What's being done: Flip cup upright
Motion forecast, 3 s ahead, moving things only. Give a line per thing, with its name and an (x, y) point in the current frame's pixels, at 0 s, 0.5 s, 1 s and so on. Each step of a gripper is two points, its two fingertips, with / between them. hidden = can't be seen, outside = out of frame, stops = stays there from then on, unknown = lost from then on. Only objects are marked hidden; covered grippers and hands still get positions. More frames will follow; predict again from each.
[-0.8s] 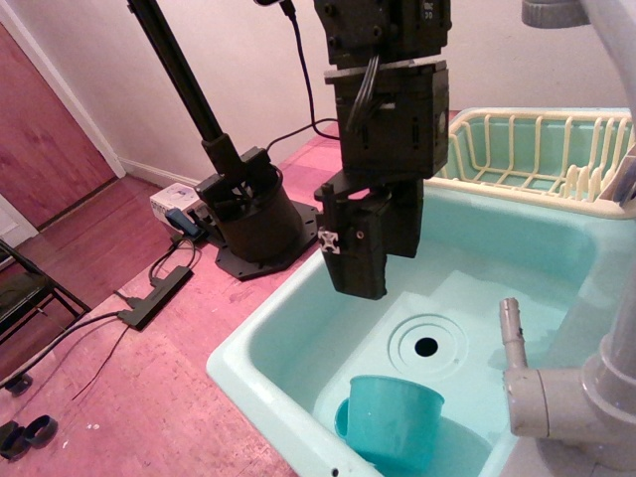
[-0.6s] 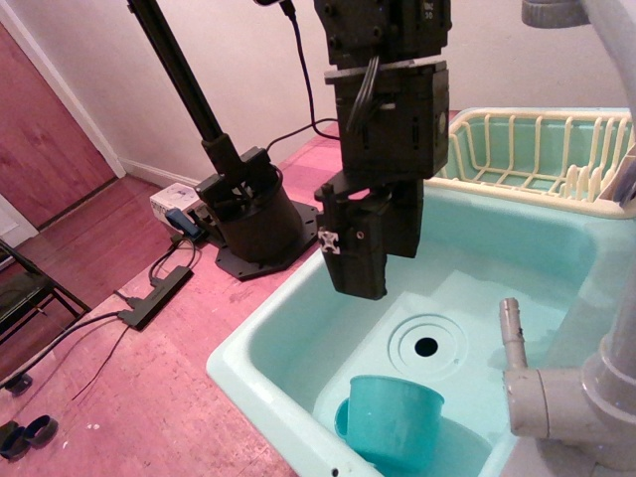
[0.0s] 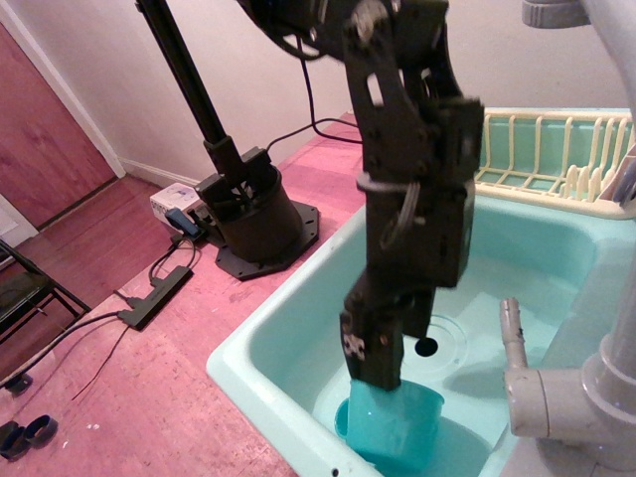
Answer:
teal plastic cup: (392, 424) (414, 437) (396, 403) (366, 334) hidden hidden hidden
black robot gripper: (378, 386)/(412, 336) (386, 463)/(418, 409) (376, 458)/(403, 402) (346, 388)/(377, 336) (375, 419)/(406, 363) (404, 450)/(435, 389) (414, 441)/(448, 378)

